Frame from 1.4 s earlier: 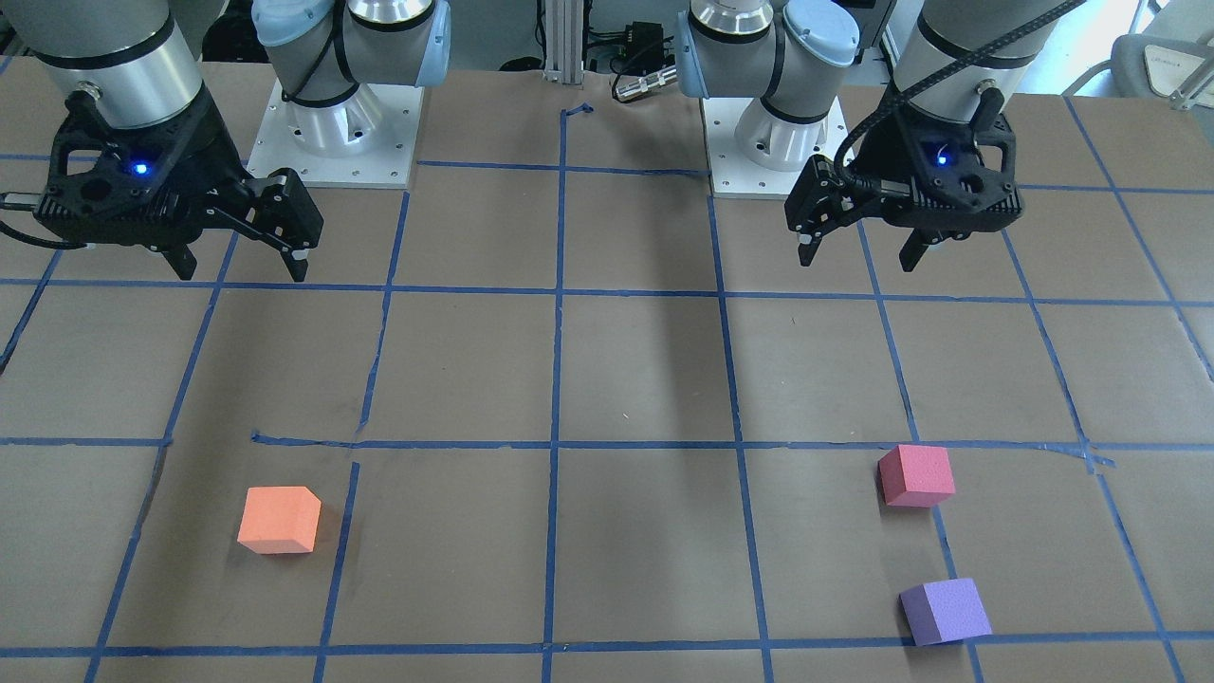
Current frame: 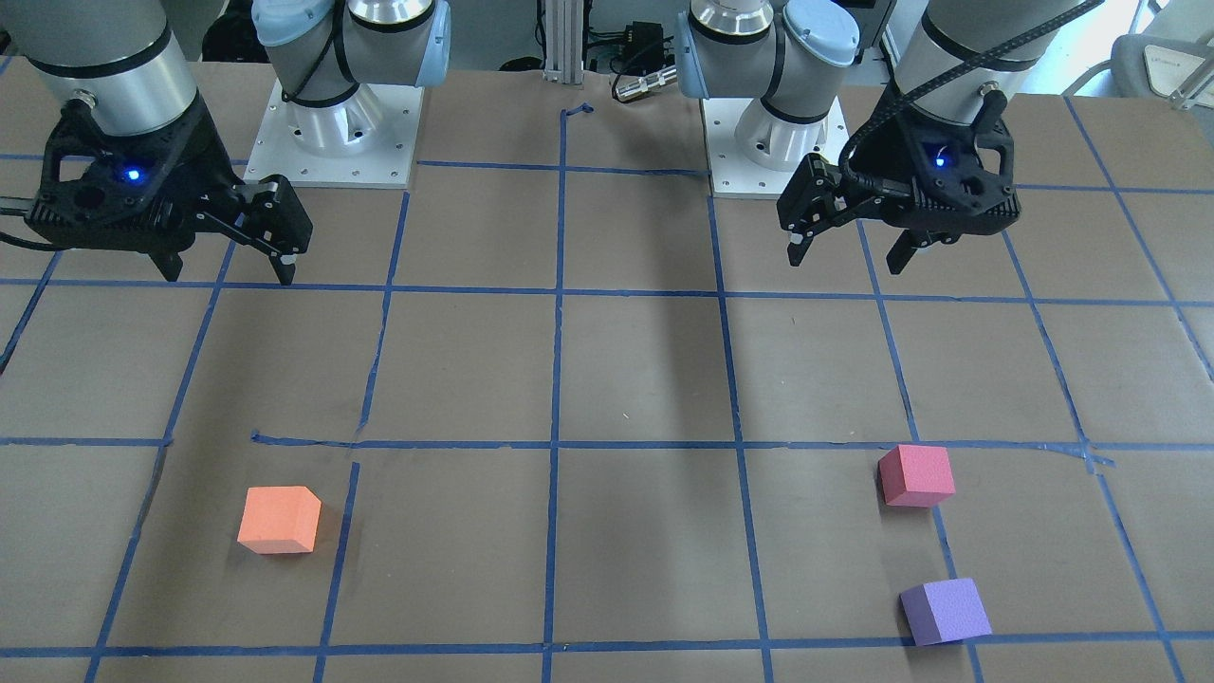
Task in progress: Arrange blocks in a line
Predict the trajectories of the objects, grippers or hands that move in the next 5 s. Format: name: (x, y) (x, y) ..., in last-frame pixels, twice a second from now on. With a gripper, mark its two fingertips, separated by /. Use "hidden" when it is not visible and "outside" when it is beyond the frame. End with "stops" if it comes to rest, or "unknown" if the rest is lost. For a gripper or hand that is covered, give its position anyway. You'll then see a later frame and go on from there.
orange block: (279, 520) (279, 520) (279, 520) (279, 520) (279, 520) (279, 520) (279, 520) (279, 521) (279, 523) (297, 526) (340, 532)
robot's left gripper: (885, 269)/(795, 262) (884, 272)/(794, 267) (884, 275)/(794, 268) (897, 288)/(806, 282) (884, 296)/(796, 291) (876, 300)/(790, 295) (874, 301)/(788, 295) (875, 302)/(789, 297) (878, 303)/(791, 298) (883, 303)/(796, 300) (891, 303)/(803, 301)
robot's right gripper: (286, 278)/(181, 274) (287, 283)/(182, 279) (281, 371)/(179, 368) (294, 478)/(201, 482) (310, 505)/(224, 514) (302, 509)/(221, 519) (310, 513)/(232, 521) (312, 516)/(241, 521) (306, 521)/(256, 524) (302, 525)/(255, 526) (345, 531)/(296, 532)

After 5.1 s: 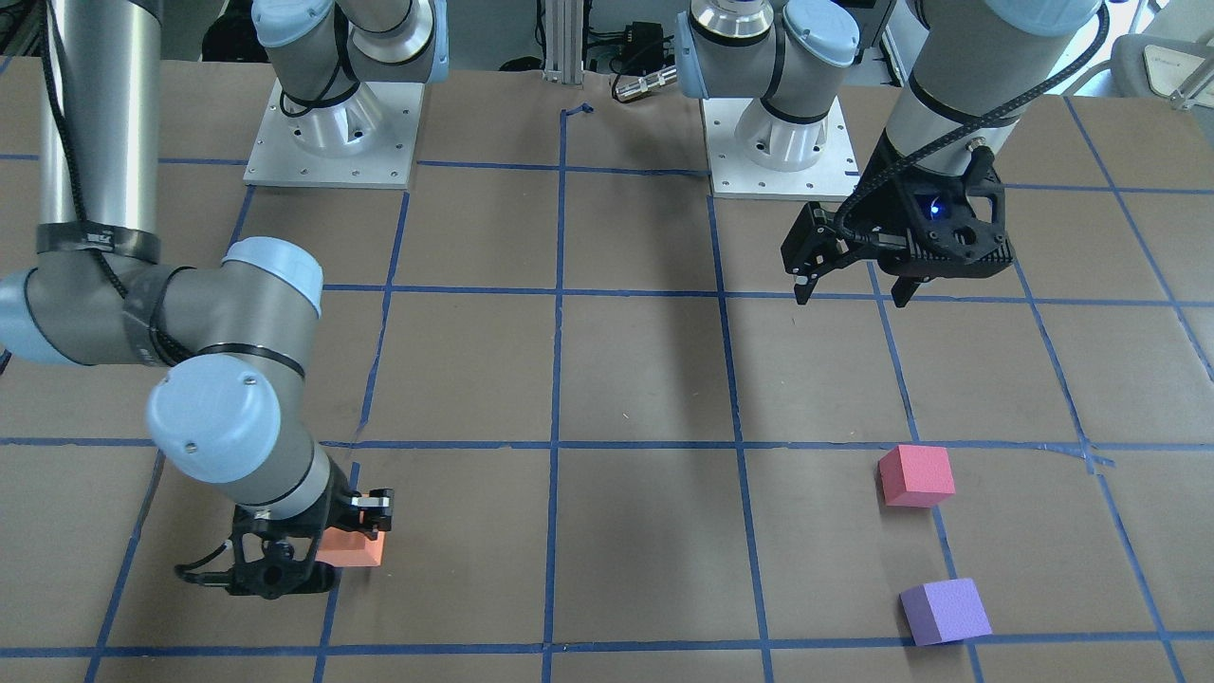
orange block: (351, 533) (450, 531) (549, 529) (599, 527) stops
robot's left gripper: (890, 302)/(801, 300) (876, 291)/(786, 290) (878, 271)/(786, 271) (881, 270)/(789, 271) (880, 272)/(788, 273) (880, 274)/(789, 275) (879, 277)/(788, 278) (837, 330)/(747, 330) (747, 398)/(662, 403) (705, 454)/(627, 470) (664, 492)/(589, 506)
robot's right gripper: (372, 530)/(323, 532) (502, 523)/(454, 522) (602, 532)/(555, 530) (629, 530)/(583, 529) (628, 526)/(581, 525) (639, 518)/(566, 516) (595, 476)/(512, 471) (486, 400)/(392, 393) (403, 293)/(307, 286) (378, 255)/(276, 246) (351, 242)/(248, 230)

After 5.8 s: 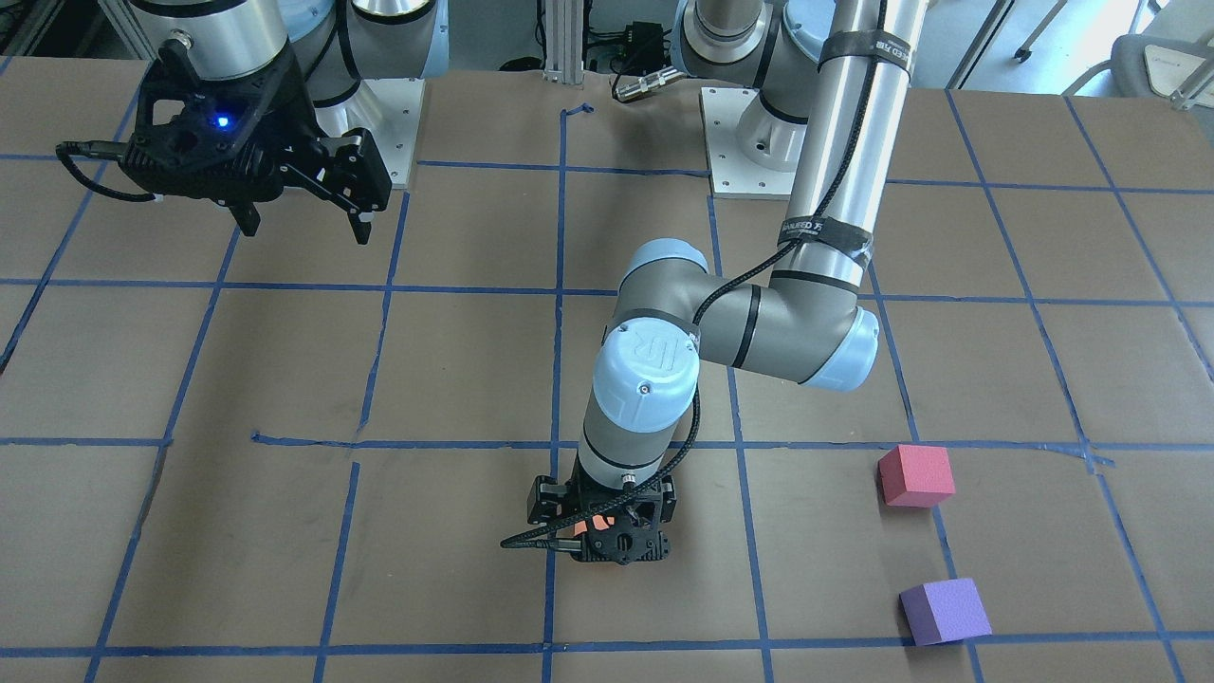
orange block: (601, 527) (601, 527) (600, 524) (624, 518) (743, 508) (860, 499) (904, 499) (918, 511) (929, 525) (937, 531) (940, 527)
robot's left gripper: (630, 529)/(554, 531) (643, 531)/(568, 534) (632, 532)/(575, 536) (633, 515)/(595, 518) (759, 496)/(719, 500) (883, 498)/(843, 499) (929, 505)/(891, 502) (942, 519)/(904, 515) (955, 540)/(917, 536) (967, 539)/(929, 537) (969, 534)/(933, 535)

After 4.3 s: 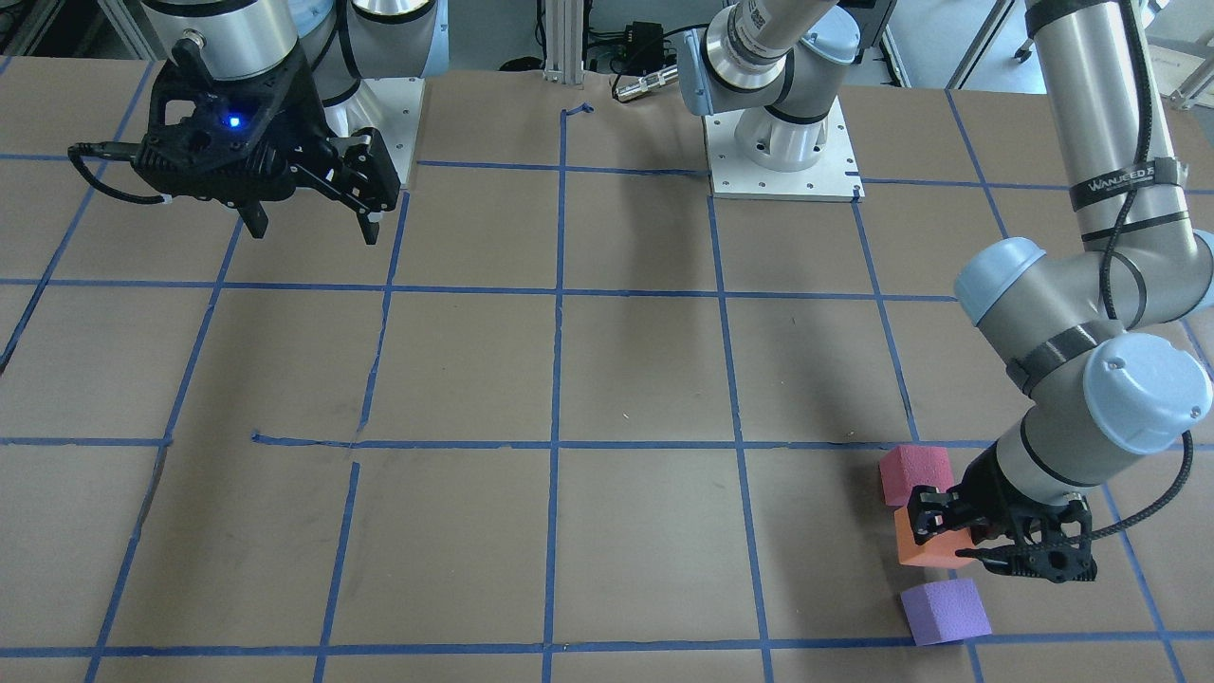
robot's left gripper: (959, 540)/(921, 537) (973, 536)/(937, 536) (956, 528)/(921, 529) (952, 526)/(917, 525) (980, 525)/(909, 523) (987, 502)/(909, 497) (923, 407)/(836, 396) (862, 307)/(768, 298) (857, 280)/(762, 270) stops

